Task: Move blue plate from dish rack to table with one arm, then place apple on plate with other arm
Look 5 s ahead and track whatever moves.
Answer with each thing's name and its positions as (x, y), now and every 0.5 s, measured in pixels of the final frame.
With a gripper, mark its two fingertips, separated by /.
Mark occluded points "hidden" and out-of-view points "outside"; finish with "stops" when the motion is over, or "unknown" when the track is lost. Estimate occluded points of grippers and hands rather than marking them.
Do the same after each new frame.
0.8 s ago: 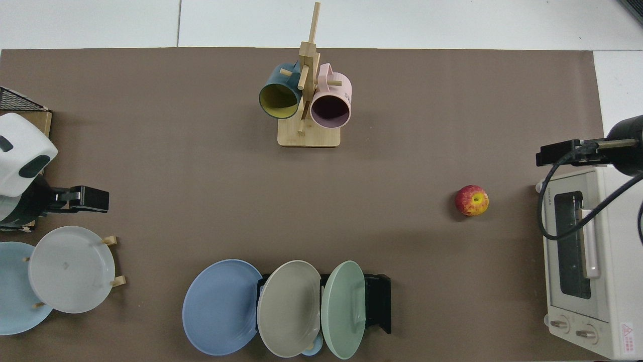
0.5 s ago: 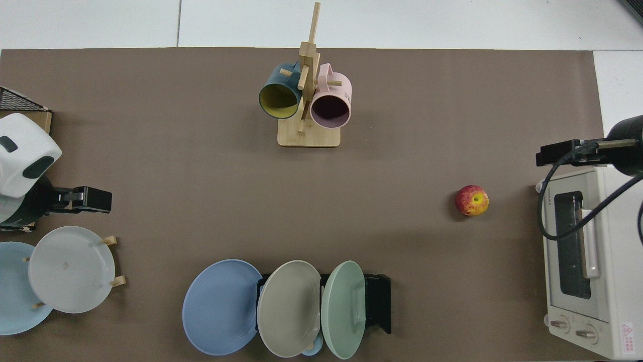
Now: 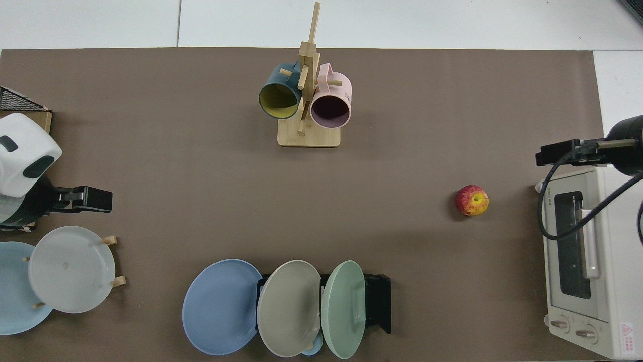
blue plate: (222, 307) (222, 307) (222, 307) (222, 307) (222, 307) (222, 307) (215, 301) (191, 272) (215, 225) (263, 205) (295, 205)
left gripper: (111, 196)/(111, 207) (113, 191)/(113, 202) (128, 199)/(128, 210) (185, 245)/(185, 255) (187, 294)/(191, 303) (191, 298)/(194, 304) (188, 293)/(191, 299) (174, 263)/(175, 270) (188, 214)/(190, 221) (232, 195)/(234, 202) (269, 195)/(271, 201)
right gripper: (541, 150)/(537, 163) (541, 150)/(537, 163) (541, 150)/(537, 163) (541, 150)/(537, 163) (541, 150)/(537, 163) (541, 150)/(537, 163) (541, 150)/(537, 163) (539, 148)/(536, 161) (513, 150)/(511, 164) (479, 166)/(480, 179) (471, 170)/(473, 186)

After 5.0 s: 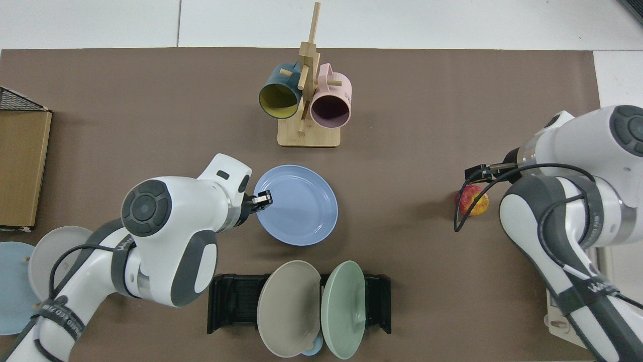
blue plate: (295, 205) (311, 208) (314, 215) stops
red-yellow apple: (471, 200) (471, 200) (471, 200) (471, 200) (465, 193) (423, 196) hidden hidden hidden hidden (315, 218)
left gripper: (269, 195)/(271, 201) (287, 200)/(288, 206) (291, 203)/(292, 210) (208, 202)/(209, 211) (128, 201)/(128, 212) (105, 206)/(105, 218) (103, 209)/(103, 220) (103, 209)/(103, 220) (103, 209)/(103, 220) (101, 207)/(101, 218) (95, 202)/(95, 214)
right gripper: (471, 170)/(473, 186) (471, 185)/(474, 209) (471, 186)/(473, 212) (471, 186)/(473, 213) (464, 180)/(466, 207) (422, 183)/(424, 210) (360, 194)/(361, 221) (320, 202)/(320, 229) (315, 202)/(315, 232) (324, 189)/(324, 215) (382, 159)/(383, 175)

